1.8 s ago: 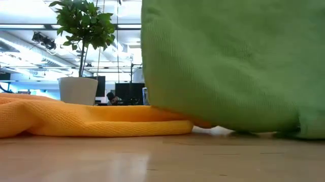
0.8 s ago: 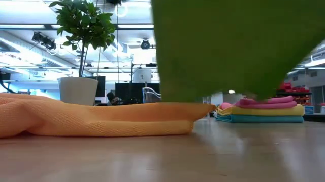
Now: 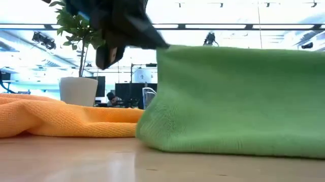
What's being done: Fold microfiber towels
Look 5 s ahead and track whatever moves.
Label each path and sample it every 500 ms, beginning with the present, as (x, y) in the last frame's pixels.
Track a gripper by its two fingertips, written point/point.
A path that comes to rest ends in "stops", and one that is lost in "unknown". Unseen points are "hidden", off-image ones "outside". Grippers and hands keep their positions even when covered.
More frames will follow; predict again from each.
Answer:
green microfiber towel: (244, 103) (239, 119) (239, 125) (239, 130) (239, 130) (241, 131) (244, 130) (245, 130) (257, 130) (267, 130) (274, 130)
orange microfiber towel: (74, 118) (74, 118) (74, 118) (74, 118) (73, 119) (72, 120) (72, 120) (74, 120) (73, 120) (65, 118) (54, 115)
robot's left gripper: (167, 50)/(168, 49) (160, 80)/(161, 79) (160, 85)/(166, 78) (170, 89)/(177, 80) (157, 117)/(164, 108) (155, 137)/(161, 130) (159, 135)/(165, 129) (168, 128)/(174, 121) (121, 108)/(122, 105) (88, 101)/(88, 101) (198, 87)/(198, 87)
robot's right gripper: outside outside (319, 88)/(324, 92) (315, 88)/(317, 90) (318, 108)/(324, 114) (314, 107)/(314, 107) (309, 108)/(312, 109) outside outside outside outside

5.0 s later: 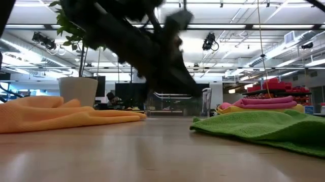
green microfiber towel: (274, 130) (269, 131) (264, 135) (259, 138) (257, 138) (260, 137) (268, 137) (268, 139) (253, 145) (244, 148) (256, 147)
robot's left gripper: (201, 92)/(202, 92) (204, 132)/(204, 132) (216, 54)/(216, 53) (196, 126)/(196, 126) (195, 130)/(196, 129) (193, 135)/(194, 135) (198, 115)/(198, 115) (209, 128)/(210, 128) (161, 147)/(162, 145) (215, 109)/(215, 109) (213, 131)/(213, 131)

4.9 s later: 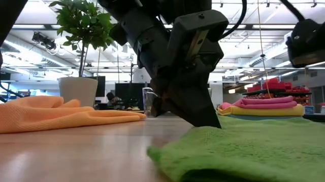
green microfiber towel: (254, 148) (264, 145) (265, 142) (259, 141) (254, 139) (253, 139) (253, 139) (254, 139) (254, 139) (256, 139) (214, 96)
robot's left gripper: (211, 138)/(211, 138) (223, 85)/(223, 84) (208, 126)/(209, 126) (188, 79)/(188, 79) (153, 103)/(146, 105) (182, 112)/(141, 129) (174, 140)/(152, 148) (170, 143)/(164, 146) (170, 143)/(165, 145) (169, 144)/(166, 145) (85, 82)/(83, 81)

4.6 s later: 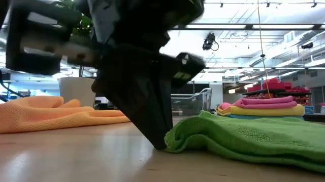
green microfiber towel: (256, 139) (203, 86) (211, 101) (211, 104) (201, 104) (198, 101) (210, 89) (208, 103) (203, 121) (203, 127) (201, 129)
robot's left gripper: (164, 144)/(162, 144) outside outside (207, 13)/(207, 13) (184, 16)/(184, 15) (178, 11)/(178, 10) outside outside (142, 95)/(142, 95) (135, 102)/(135, 102) (125, 92)/(130, 82)
robot's right gripper: outside outside outside outside outside outside outside outside (238, 109)/(238, 109) (217, 85)/(220, 91) (262, 74)/(262, 75)

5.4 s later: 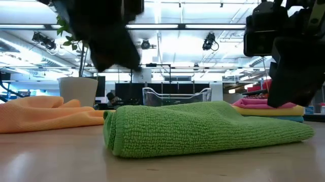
green microfiber towel: (201, 129) (201, 129) (200, 128) (198, 127) (195, 125) (193, 130) (192, 132) (187, 133) (183, 133) stops
robot's left gripper: (144, 72)/(145, 61) (136, 118)/(134, 110) (132, 123)/(132, 120) (149, 80)/(149, 79) (119, 113)/(119, 112) (111, 96)/(112, 93) (147, 110)/(148, 109) (118, 137)/(118, 135) (105, 68)/(109, 61) (84, 113)/(110, 87) (104, 140)/(131, 115)
robot's right gripper: (269, 102)/(269, 102) (265, 97)/(265, 98) (276, 108)/(276, 109) (286, 136)/(286, 136) (284, 127)/(284, 127) (214, 102)/(214, 103) (208, 113)/(208, 113) (206, 116)/(206, 117) (224, 68)/(225, 70) (227, 88)/(237, 104) (215, 115)/(230, 130)

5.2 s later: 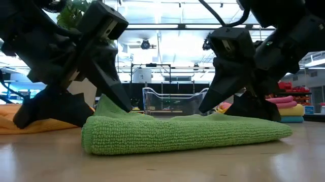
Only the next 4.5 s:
green microfiber towel: (183, 132) (206, 112) (249, 79) (257, 77) (265, 88) (263, 95) (262, 98) stops
robot's left gripper: (110, 140)/(132, 122) (131, 123)/(133, 122) (205, 47)/(206, 45) (232, 66)/(232, 65) (230, 78)/(231, 78) (227, 92)/(228, 92) (214, 95)/(222, 92) (234, 84)/(242, 80) (235, 96)/(237, 95) (218, 83)/(219, 82)
robot's right gripper: (205, 119)/(220, 135) (211, 110)/(212, 111) (258, 60)/(259, 60) (277, 67)/(277, 67) (269, 80)/(269, 80) (266, 95)/(266, 95) (268, 101)/(268, 101) (271, 99)/(276, 98) (268, 93)/(270, 92) (263, 93)/(263, 93)

